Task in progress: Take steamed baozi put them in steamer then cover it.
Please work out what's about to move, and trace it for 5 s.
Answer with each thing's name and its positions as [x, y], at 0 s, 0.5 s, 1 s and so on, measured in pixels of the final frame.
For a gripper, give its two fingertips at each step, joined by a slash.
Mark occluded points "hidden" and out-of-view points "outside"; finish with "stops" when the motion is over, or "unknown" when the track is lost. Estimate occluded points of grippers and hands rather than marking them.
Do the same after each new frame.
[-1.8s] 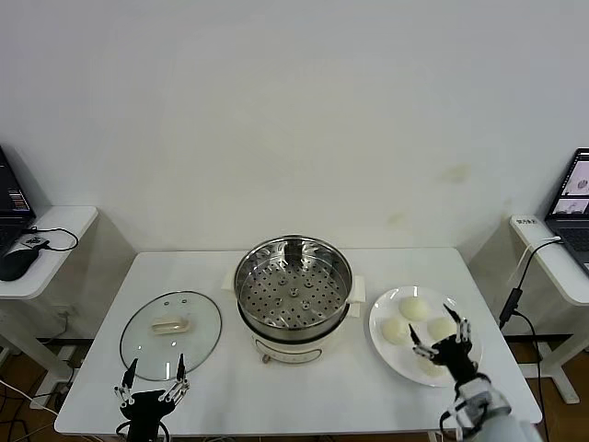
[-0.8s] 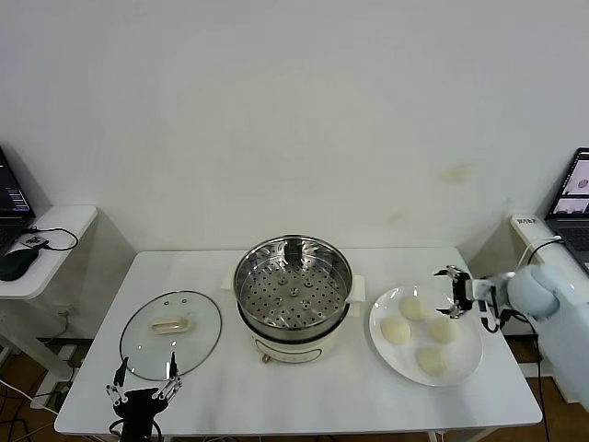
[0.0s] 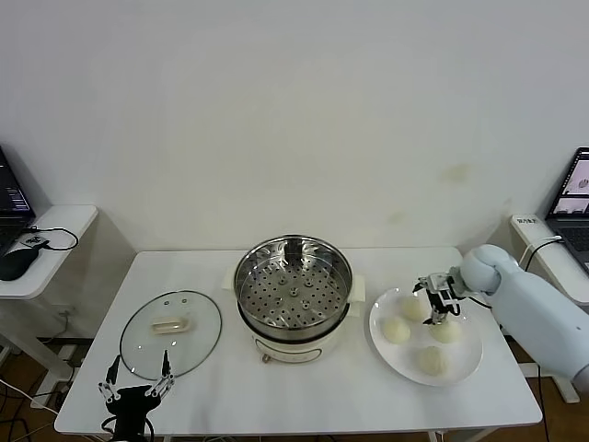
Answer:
white steamed baozi: [413, 308] [416, 303] [418, 297] [408, 272] [364, 232] [311, 234] [292, 257] [290, 262] stops
robot's left gripper: [118, 356]/[164, 351] [115, 355]/[161, 350] [113, 355]/[159, 350] [112, 351]/[159, 346] [110, 347]/[156, 341] [106, 344]/[152, 338] [106, 344]/[152, 338] [104, 343]/[151, 337] [102, 343]/[149, 337] [106, 338]/[154, 334] [108, 338]/[156, 334]
robot's right gripper: [413, 294]/[422, 324] [413, 299]/[420, 323] [414, 294]/[421, 315] [402, 248]/[408, 270] [338, 209]/[348, 233] [286, 236]/[302, 256] [284, 255]/[304, 268] [279, 256]/[305, 270] [292, 224]/[315, 249] [369, 239]/[383, 273] [415, 284]/[427, 319]

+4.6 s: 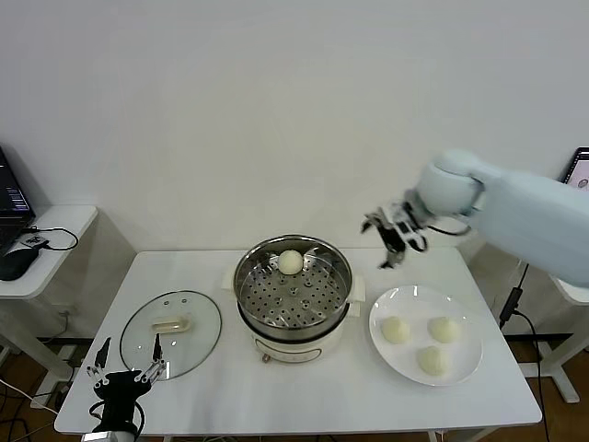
white steamed baozi: [396, 330] [396, 330] [396, 330] [396, 330] [396, 330] [398, 327] [405, 292] [354, 258] [298, 265] [264, 277] [260, 281]
robot's left gripper: [108, 338]/[155, 334] [108, 339]/[155, 335] [102, 341]/[150, 337] [99, 342]/[147, 337] [100, 342]/[147, 337] [100, 344]/[148, 338] [104, 340]/[152, 335] [97, 338]/[146, 333] [84, 334]/[134, 329] stops
robot's right gripper: [384, 249]/[397, 283] [417, 292]/[429, 327] [410, 312]/[420, 345] [394, 317]/[403, 349] [390, 318]/[398, 346] [395, 318]/[401, 340] [400, 274]/[406, 298] [337, 243]/[341, 268] [277, 261]/[280, 285] [262, 270]/[264, 293] [263, 265]/[266, 297]

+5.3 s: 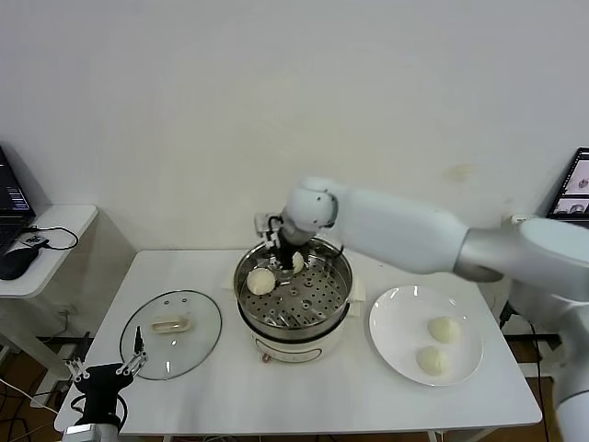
white steamed baozi: [432, 360] [432, 360] [432, 360] [432, 360] [432, 360] [432, 360] [430, 344] [410, 293] [355, 253] [304, 270] [290, 293]
robot's left gripper: [86, 332]/[136, 327] [92, 331]/[141, 326] [95, 335]/[144, 331] [96, 340]/[144, 335] [94, 341]/[142, 337] [94, 342]/[142, 337] [94, 340]/[143, 335] [93, 336]/[141, 331] [89, 335]/[138, 330] stops
robot's right gripper: [278, 251]/[286, 284] [356, 251]/[370, 285] [417, 290]/[433, 325] [431, 329]/[447, 364] [428, 342]/[443, 376] [428, 351]/[439, 379] [425, 340]/[435, 364] [408, 272]/[416, 296] [334, 236]/[344, 260] [291, 271]/[308, 292] [277, 294]/[300, 311]

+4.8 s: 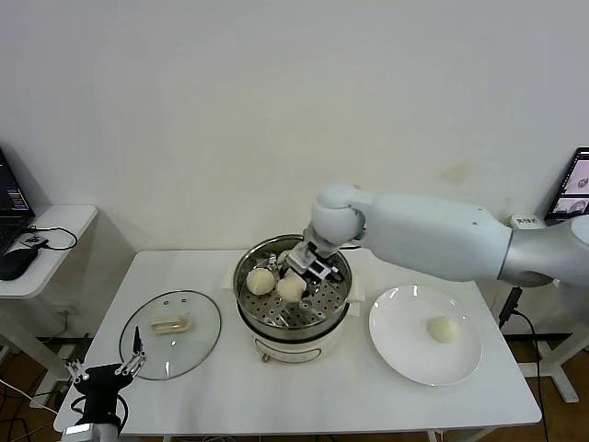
white steamed baozi: [292, 287] [288, 300] [286, 306] stops
white steamed baozi: [444, 330] [444, 330] [444, 330] [444, 330] [444, 330] [444, 330] [444, 330] [444, 330] [443, 323] [420, 287] [366, 250]
robot's left gripper: [85, 334]/[135, 327] [85, 335]/[134, 328] [83, 330]/[133, 323] [84, 327]/[134, 321] [91, 328]/[141, 324] [91, 333]/[140, 328] [91, 335]/[140, 330] [92, 334]/[140, 329] [93, 335]/[141, 330] [93, 332]/[141, 327] [99, 327]/[147, 322]
robot's right gripper: [281, 286]/[301, 303] [276, 300]/[301, 316] [277, 280]/[307, 303] [336, 247]/[355, 279] [412, 270]/[426, 304] [440, 299]/[452, 333] [443, 314]/[455, 346] [439, 316]/[448, 344] [440, 317]/[447, 340] [427, 280]/[434, 303] [357, 238]/[363, 264]

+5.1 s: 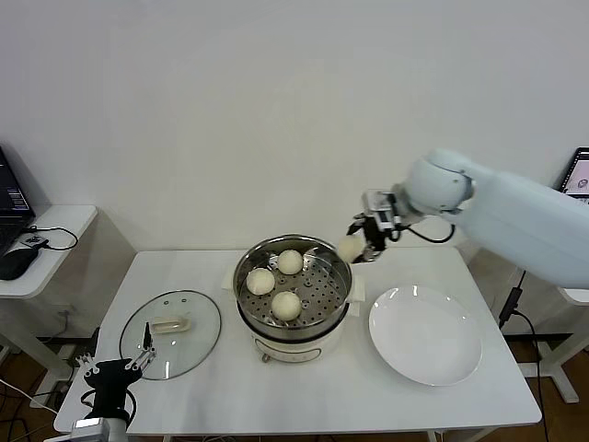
white steamed baozi: [351, 248] [314, 265] [318, 277] stops
robot's left gripper: [97, 328]/[145, 323] [91, 328]/[140, 322] [90, 326]/[139, 321] [90, 327]/[139, 321] [91, 327]/[140, 321] [100, 330]/[148, 325] [88, 322]/[136, 326] [127, 331]/[148, 351] [148, 319]/[158, 341] [154, 303]/[162, 325] [159, 297]/[167, 319]
robot's right gripper: [344, 240]/[349, 266] [316, 258]/[317, 283] [320, 268]/[321, 292] [322, 256]/[321, 289] [322, 236]/[312, 269] [347, 221]/[320, 248] [430, 258]/[392, 269] [491, 304]/[448, 307] [506, 329]/[462, 329] [511, 341]/[467, 341] [509, 348]/[466, 348]

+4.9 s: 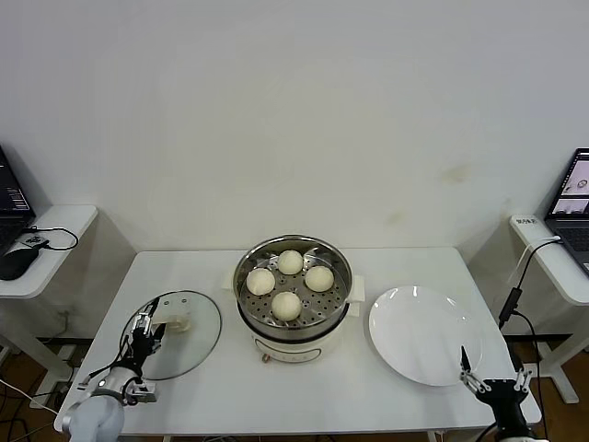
glass lid with cream handle: [170, 335] [170, 334] [169, 333] [160, 329] [128, 315] [158, 292] [209, 275] [252, 274] [273, 277] [291, 280] [291, 281]
robot's left gripper: [158, 298]/[165, 320] [161, 294]/[169, 316] [165, 299]/[168, 310] [161, 302]/[161, 304] [125, 286]/[126, 287] [128, 249]/[130, 251] [202, 240]/[203, 242] [252, 236]/[253, 239] [280, 242]/[281, 245] [291, 245]/[291, 247] [294, 246]/[294, 248]
robot's right gripper: [510, 347]/[466, 347] [508, 350]/[464, 350] [502, 352]/[459, 353] [500, 353]/[457, 354] [490, 351]/[449, 353] [477, 350]/[437, 354] [465, 351]/[425, 356] [450, 355]/[412, 362] [446, 357]/[408, 364] stops

